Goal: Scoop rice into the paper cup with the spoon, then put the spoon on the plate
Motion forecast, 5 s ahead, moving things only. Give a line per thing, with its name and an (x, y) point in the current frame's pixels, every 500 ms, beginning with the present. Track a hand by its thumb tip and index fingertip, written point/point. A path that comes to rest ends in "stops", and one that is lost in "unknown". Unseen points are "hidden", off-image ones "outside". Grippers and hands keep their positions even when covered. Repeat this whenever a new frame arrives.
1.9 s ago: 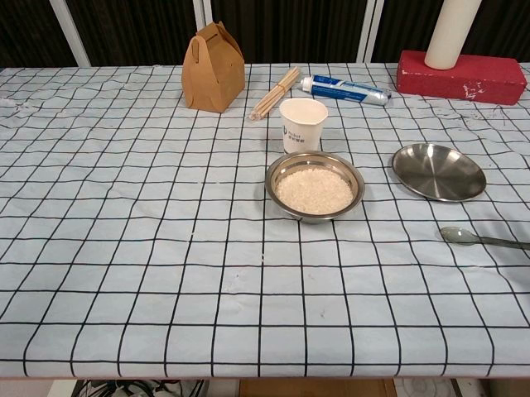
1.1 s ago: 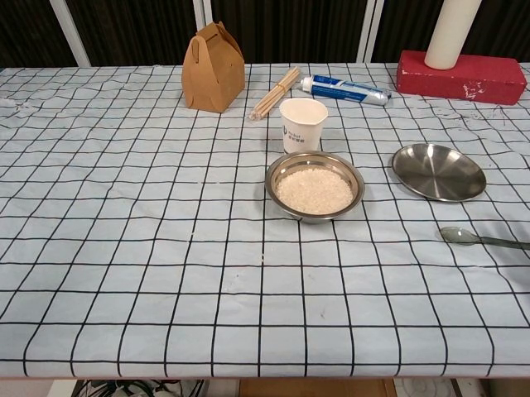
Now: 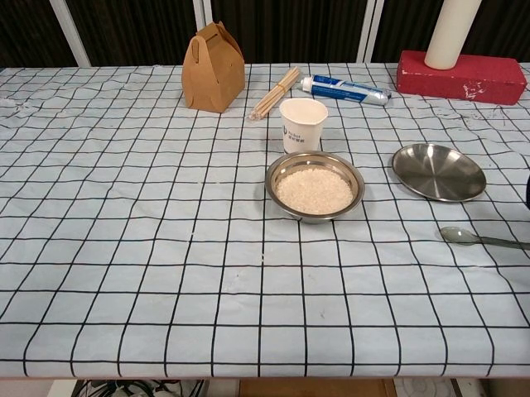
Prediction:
translucent grey plastic spoon: (484, 240) (484, 240) (484, 240) (484, 240) (484, 240) (484, 238) (485, 236) (483, 201) (473, 141) (427, 118) (389, 127)
right robot hand: (528, 232)/(528, 207) (527, 242)/(523, 222) (527, 250)/(524, 230) (526, 250)/(525, 234) (525, 251)/(524, 237) (525, 249)/(527, 242) (526, 248)/(528, 241) (526, 209)/(524, 200) (516, 140)/(512, 128) (467, 111)/(462, 100) (427, 112)/(422, 101)

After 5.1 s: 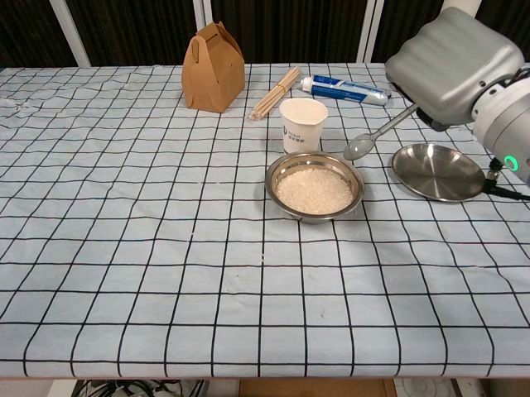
translucent grey plastic spoon: (383, 130) (368, 154) (355, 163) (348, 176) (348, 183) (350, 182) (349, 178) (346, 161) (341, 127) (346, 88) (355, 86)
right robot hand: (421, 113)/(415, 103) (401, 141)/(394, 130) (386, 151)/(378, 141) (380, 168)/(373, 159) (383, 178)/(379, 169) (387, 176)/(384, 166) (387, 175)/(384, 165) (386, 159)/(384, 149) (383, 126)/(382, 116) (387, 88)/(386, 79) (394, 82)/(393, 73)

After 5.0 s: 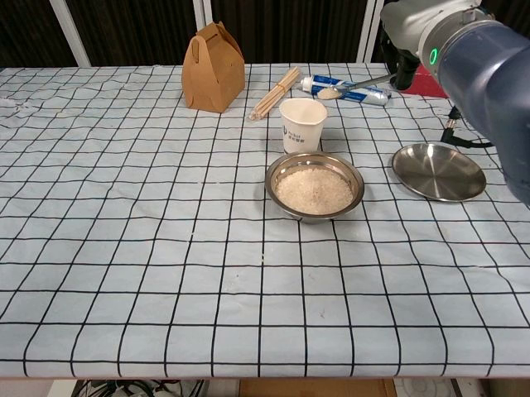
translucent grey plastic spoon: (355, 86) (350, 90) (344, 92) (335, 95) (334, 86) (340, 84) (331, 80) (332, 73) (379, 79) (480, 113) (480, 158)
right robot hand: (394, 82)/(393, 73) (386, 80)/(382, 71) (374, 75)/(369, 67) (359, 77)/(352, 70) (359, 67)/(352, 60) (367, 66)/(360, 59) (355, 63)/(348, 56) (352, 58)/(346, 51) (411, 66)/(405, 57) (528, 106)/(528, 93) (520, 157)/(518, 146)

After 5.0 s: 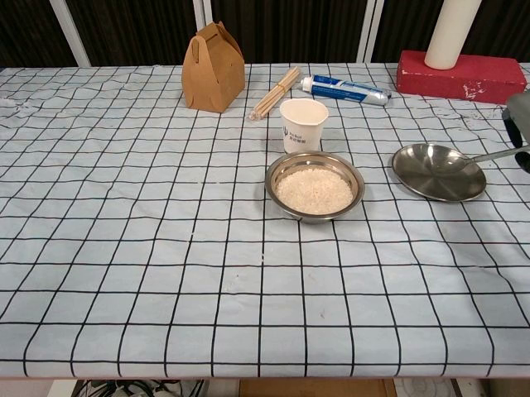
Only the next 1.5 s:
translucent grey plastic spoon: (480, 158) (474, 171) (467, 175) (467, 175)
right robot hand: (520, 157)/(518, 146) (513, 170)/(511, 159) (508, 182)/(489, 125) outside

